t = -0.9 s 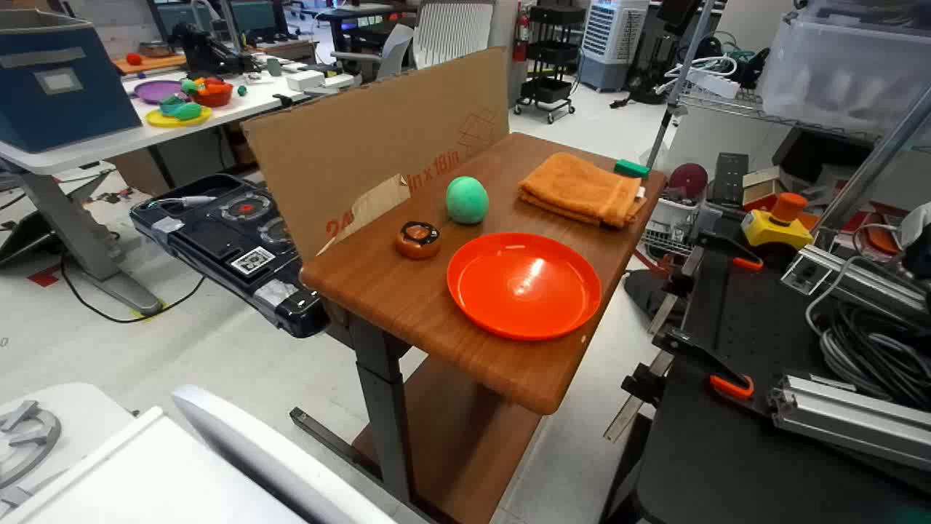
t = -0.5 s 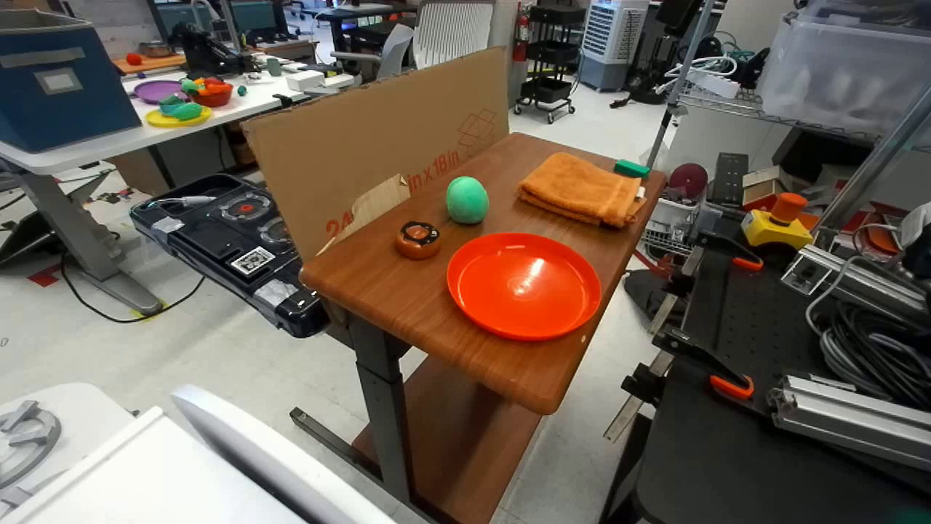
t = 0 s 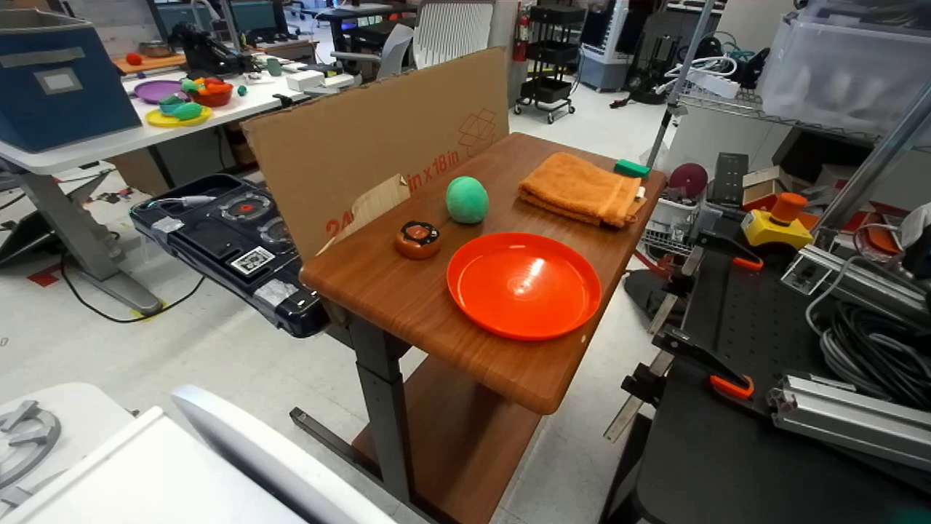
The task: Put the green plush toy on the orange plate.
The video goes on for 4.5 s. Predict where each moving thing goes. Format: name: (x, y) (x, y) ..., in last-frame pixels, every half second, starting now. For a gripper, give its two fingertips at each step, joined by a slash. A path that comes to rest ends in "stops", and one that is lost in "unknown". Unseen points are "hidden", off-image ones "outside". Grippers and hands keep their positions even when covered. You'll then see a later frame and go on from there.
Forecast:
green plush toy: (467, 201) (467, 201) (467, 201) (467, 201) (465, 204) (493, 197) (510, 233) (504, 243) (494, 249) (489, 252)
gripper: (624, 52)/(592, 44) (566, 103)/(525, 118) (511, 159)/(472, 184) (483, 176)/(444, 203) (473, 193)/(453, 207) (492, 190)/(485, 196) (509, 226)/(503, 233) (505, 235)/(483, 260) (495, 188)/(456, 221) unknown

